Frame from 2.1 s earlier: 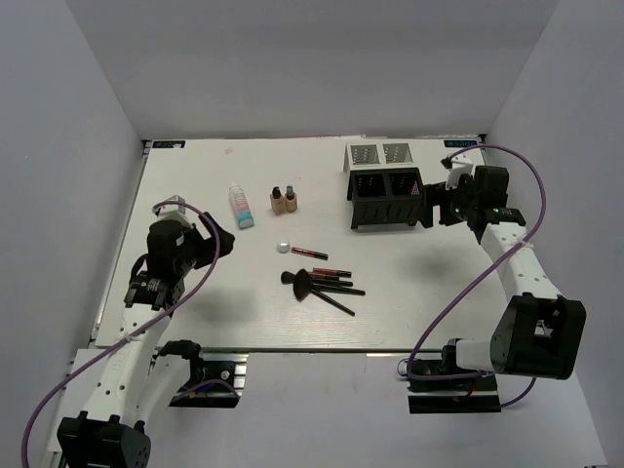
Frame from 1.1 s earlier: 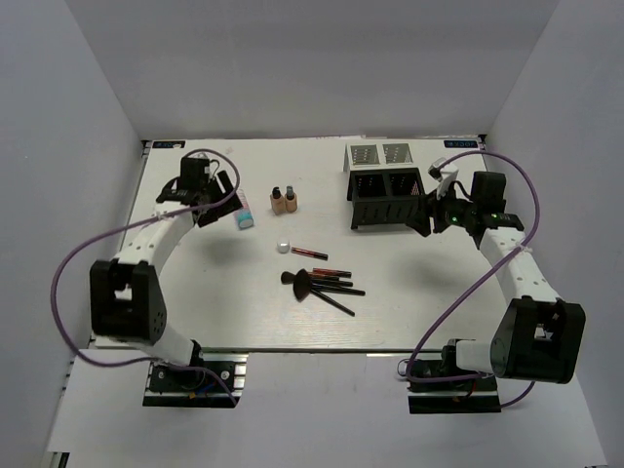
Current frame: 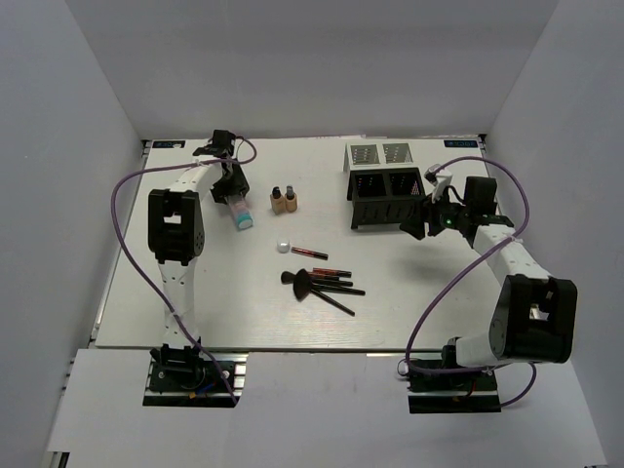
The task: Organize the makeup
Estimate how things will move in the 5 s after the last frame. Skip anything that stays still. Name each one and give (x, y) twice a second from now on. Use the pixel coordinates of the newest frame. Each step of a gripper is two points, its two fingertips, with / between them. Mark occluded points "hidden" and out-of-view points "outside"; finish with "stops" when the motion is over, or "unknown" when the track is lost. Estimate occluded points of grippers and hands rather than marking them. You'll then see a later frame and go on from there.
white bottle with pink and teal label: (240, 207) (239, 206) (273, 188) (329, 158) (354, 132) (357, 126) (356, 129) (357, 138) (364, 147) (368, 158) (369, 158)
robot's left gripper: (226, 202)/(242, 196) (227, 206)/(240, 201) (254, 153)/(267, 149) (328, 139)/(340, 138) (349, 109)/(362, 109) (349, 109)/(362, 108) (346, 105)/(360, 104) (346, 121)/(360, 119) (354, 128)/(368, 127) (351, 129)/(374, 129) (355, 107)/(356, 107)
robot's right gripper: (400, 226)/(414, 217) (401, 221)/(411, 215) (406, 216)/(406, 216) (409, 210)/(409, 210) (410, 212)/(410, 212) (410, 212)/(410, 212) (409, 214)/(409, 214) stops

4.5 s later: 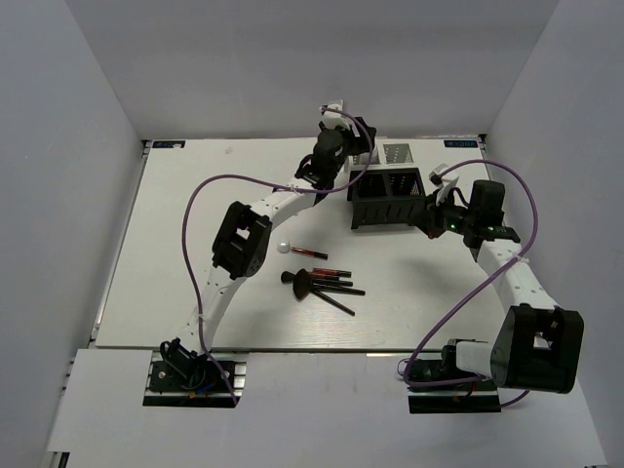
small white round cap: (284, 246) (284, 246) (284, 246) hidden (284, 246) (284, 246) (284, 246) (284, 246) (284, 246) (317, 192) (359, 134)
robot's left gripper: (351, 129)/(374, 129) (355, 107)/(356, 107) (268, 220)/(294, 217) (265, 256)/(289, 254) (273, 237)/(293, 236) (271, 238)/(290, 237) (273, 240)/(290, 239) (273, 242)/(291, 241) (277, 245)/(289, 245) (308, 182)/(320, 181) (350, 149)/(361, 148)
robot's right gripper: (409, 218)/(409, 218) (408, 218)/(410, 216) (398, 237)/(408, 225) (396, 236)/(400, 231) stops

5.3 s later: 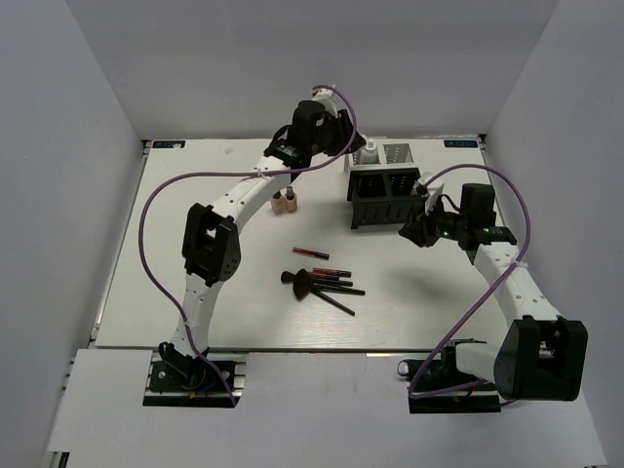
small white round cap: (361, 140) (358, 151) (352, 169) (355, 181) (357, 185) (357, 185) (357, 185) (356, 185) (355, 181) (358, 161) (366, 134)
robot's left gripper: (354, 142)/(364, 141) (353, 154)/(363, 152) (346, 168)/(356, 164) (348, 182)/(359, 177) (352, 186)/(363, 181) (351, 185)/(362, 181) (351, 185)/(362, 180) (350, 185)/(363, 180) (329, 171)/(354, 159) (270, 165)/(297, 149) (248, 202)/(272, 184)
robot's right gripper: (399, 231)/(404, 227) (389, 206)/(401, 182) (366, 192)/(377, 164) (347, 191)/(358, 162) (346, 190)/(357, 163) (348, 188)/(356, 169) (350, 188)/(355, 174) (349, 188)/(354, 175) (350, 187)/(355, 174) (352, 165)/(359, 155) (359, 134)/(367, 129)

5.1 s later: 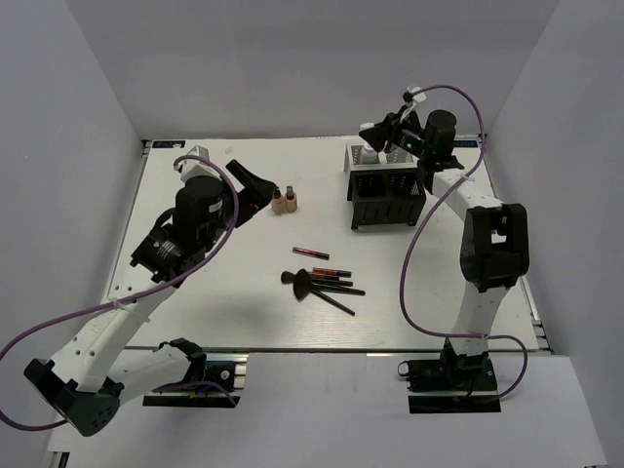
robot's left gripper: (248, 202)/(272, 184) (250, 207)/(275, 189) (252, 208)/(277, 190) (253, 208)/(278, 190) (253, 208)/(278, 190) (253, 209)/(278, 190) (255, 213)/(280, 195) (256, 210)/(281, 192) (256, 210)/(281, 192) (256, 220)/(282, 204) (257, 265)/(274, 257)
robot's right gripper: (361, 132)/(369, 128) (367, 130)/(375, 128) (366, 132)/(373, 130) (366, 135)/(373, 132) (365, 138)/(373, 135) (366, 141)/(373, 137) (365, 145)/(376, 139) (362, 151)/(379, 139) (370, 154)/(389, 141) (393, 163)/(408, 144) (357, 273)/(356, 264)

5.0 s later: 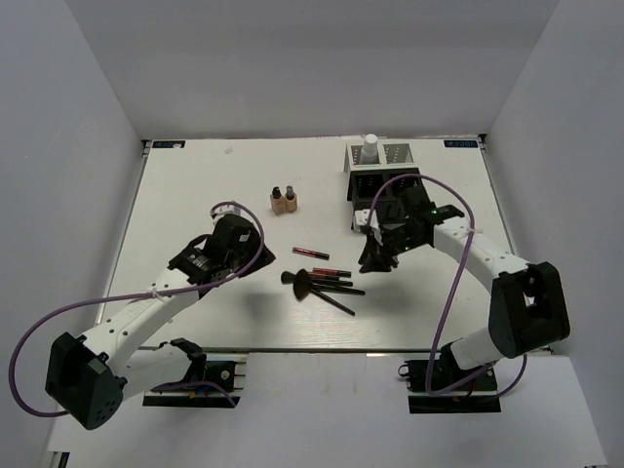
beige foundation bottle: (291, 200) (291, 200) hidden hidden (291, 200) (291, 200) (290, 200) (289, 198) (292, 196) (305, 184) (342, 153)
robot's left gripper: (259, 263)/(273, 256) (248, 280)/(268, 268) (241, 286)/(260, 272) (236, 287)/(255, 273) (234, 289)/(253, 274) (233, 289)/(253, 274) (233, 289)/(253, 274) (234, 288)/(254, 273) (235, 287)/(255, 272) (238, 281)/(257, 267) (247, 271)/(266, 259)
robot's right gripper: (359, 271)/(358, 263) (320, 255)/(321, 241) (297, 246)/(299, 235) (289, 214)/(296, 202) (292, 204)/(302, 192) (290, 206)/(300, 194) (288, 208)/(296, 198) (287, 205)/(292, 197) (287, 204)/(293, 196) (301, 194)/(306, 185) (324, 161)/(329, 149)

